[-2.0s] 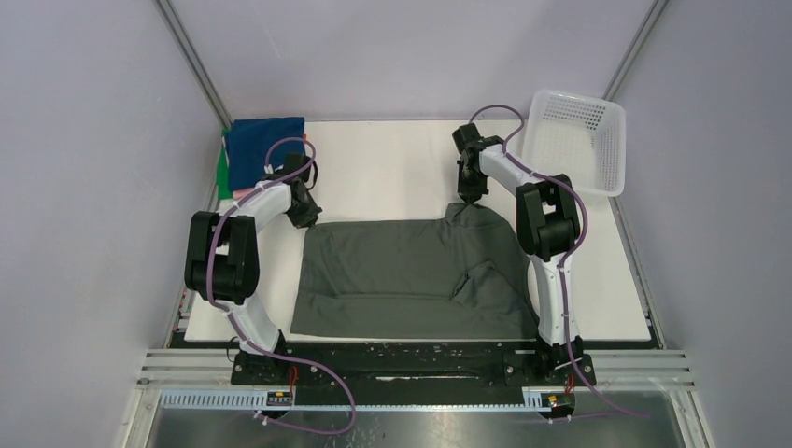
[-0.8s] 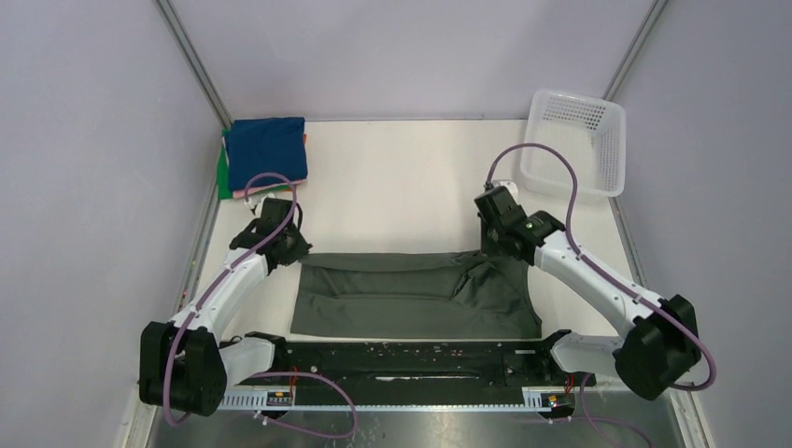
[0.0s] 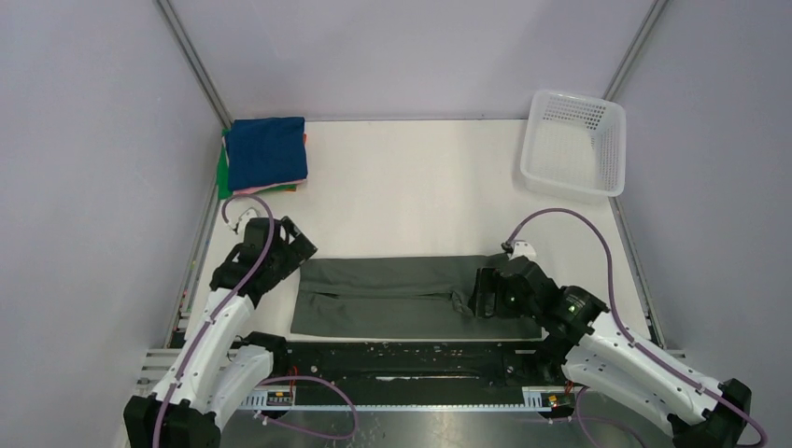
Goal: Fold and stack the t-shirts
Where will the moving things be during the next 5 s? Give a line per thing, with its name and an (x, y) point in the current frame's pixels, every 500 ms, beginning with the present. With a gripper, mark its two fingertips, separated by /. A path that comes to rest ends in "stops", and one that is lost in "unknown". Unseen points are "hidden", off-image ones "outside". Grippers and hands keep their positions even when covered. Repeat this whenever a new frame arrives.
dark grey t-shirt: (417, 298) (416, 295) (408, 277) (411, 258) (418, 258) (418, 261) (417, 261) (420, 244) (421, 232) stops
robot's left gripper: (285, 271)/(313, 247) (316, 275)/(346, 257) (321, 279)/(348, 260) (339, 287)/(363, 266) (374, 319)/(402, 303) (382, 308)/(415, 297) (386, 299)/(420, 300) (409, 290)/(440, 289) (416, 277)/(447, 276) (381, 300)/(413, 299) (383, 315)/(398, 313)
robot's right gripper: (469, 303)/(502, 303) (455, 297)/(489, 301) (447, 257)/(474, 271) (428, 209)/(455, 218) (417, 212)/(446, 211) (428, 187)/(461, 186) (415, 244)/(447, 246) (410, 218)/(440, 222) (407, 198)/(437, 200) (443, 221)/(475, 226) (455, 290)/(481, 300)

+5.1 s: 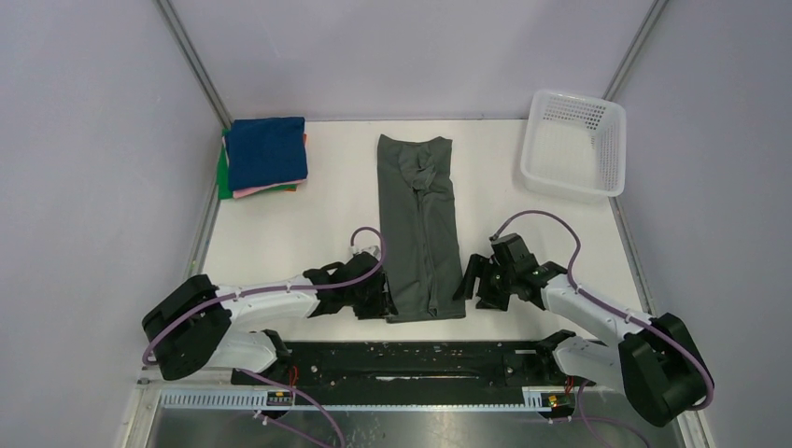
dark grey t-shirt: (421, 231) (421, 231) (420, 234) (418, 230) (417, 217) (415, 210) (415, 207) (415, 207) (415, 207) (415, 207) (409, 228)
robot's left gripper: (385, 315)/(396, 313) (393, 317)/(394, 317) (385, 334)/(385, 334) (392, 289)/(393, 289) (386, 242)/(387, 242) (380, 221)/(381, 221) (377, 212)/(391, 207) (358, 223)/(387, 211) (361, 267)/(383, 258) (379, 262)/(381, 261) (375, 277)/(376, 277)
robot's right gripper: (454, 297)/(476, 305) (459, 317)/(460, 317) (462, 327)/(462, 327) (449, 291)/(449, 291) (451, 245)/(451, 245) (446, 220)/(446, 220) (441, 201)/(451, 206) (447, 219)/(473, 231) (446, 257)/(464, 266) (448, 260)/(456, 264) (451, 275)/(451, 275)

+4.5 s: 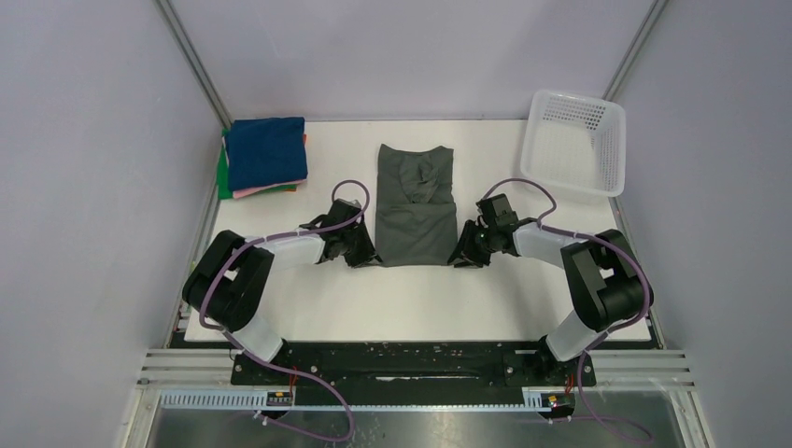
dark grey t-shirt: (415, 207) (408, 230) (406, 257) (402, 270) (399, 266) (402, 260) (409, 256) (411, 255) (410, 254) (410, 253) (406, 262)
robot's left gripper: (380, 262)/(381, 262) (375, 281)/(375, 281) (364, 292)/(365, 292) (348, 271)/(349, 271) (354, 235)/(355, 234) (373, 215)/(373, 215) (372, 213)/(400, 205) (379, 213)/(408, 204) (398, 225)/(424, 215) (394, 221)/(418, 209) (384, 222)/(410, 213)
robot's right gripper: (449, 261)/(455, 264) (450, 279)/(450, 279) (453, 307)/(453, 307) (443, 291)/(443, 291) (447, 259)/(447, 259) (452, 248)/(452, 248) (457, 232)/(463, 246) (459, 232)/(478, 250) (435, 239)/(457, 255) (437, 230)/(462, 243) (440, 226)/(465, 235)

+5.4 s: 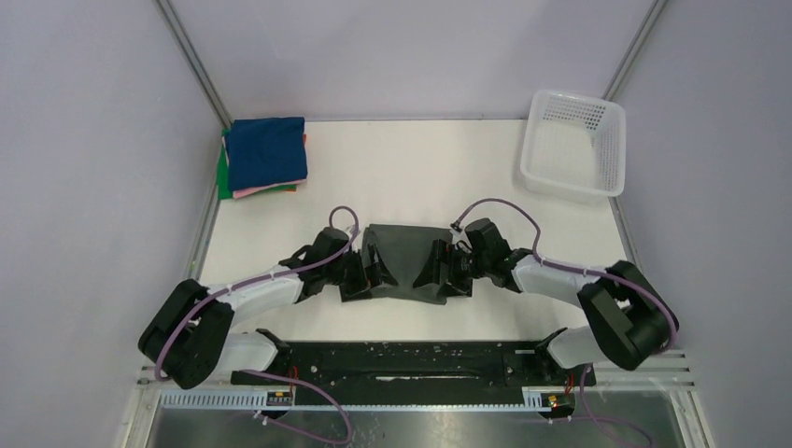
dark grey t-shirt: (406, 262) (410, 264) (410, 264) (418, 263) (421, 258) (378, 217) (341, 177) (311, 141) (299, 126) (280, 133) (278, 147)
robot's left gripper: (372, 295)/(397, 284) (358, 290)/(385, 280) (340, 263)/(370, 255) (369, 260)/(391, 256) (396, 249)/(398, 249) (351, 202)/(352, 203) (312, 156)/(313, 157) (297, 121)/(298, 121) (285, 103)/(286, 103) (252, 116)/(253, 116) (251, 136)/(252, 136)
robot's right gripper: (414, 285)/(437, 293) (420, 284)/(444, 292) (458, 267)/(486, 270) (469, 276)/(500, 278) (475, 274)/(507, 275) stops

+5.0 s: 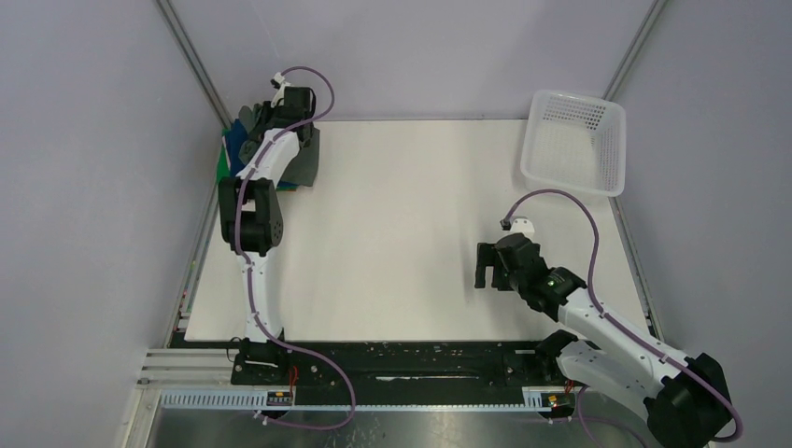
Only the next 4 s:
dark grey t-shirt: (278, 149) (271, 151) (256, 152) stops
robot's left gripper: (249, 137)/(250, 137) (235, 144)/(236, 144) (213, 156)/(230, 155) (211, 158)/(239, 150) (225, 131)/(257, 112) (270, 133)/(298, 120) (273, 137)/(299, 123) (287, 118)/(320, 104) (301, 250)/(334, 240)
robot's right gripper: (477, 273)/(511, 273) (476, 270)/(510, 269) (476, 269)/(510, 269) (476, 270)/(510, 269) (474, 271)/(509, 270) (476, 270)/(510, 269) (476, 266)/(512, 265) (483, 256)/(519, 259) (500, 256)/(536, 264)

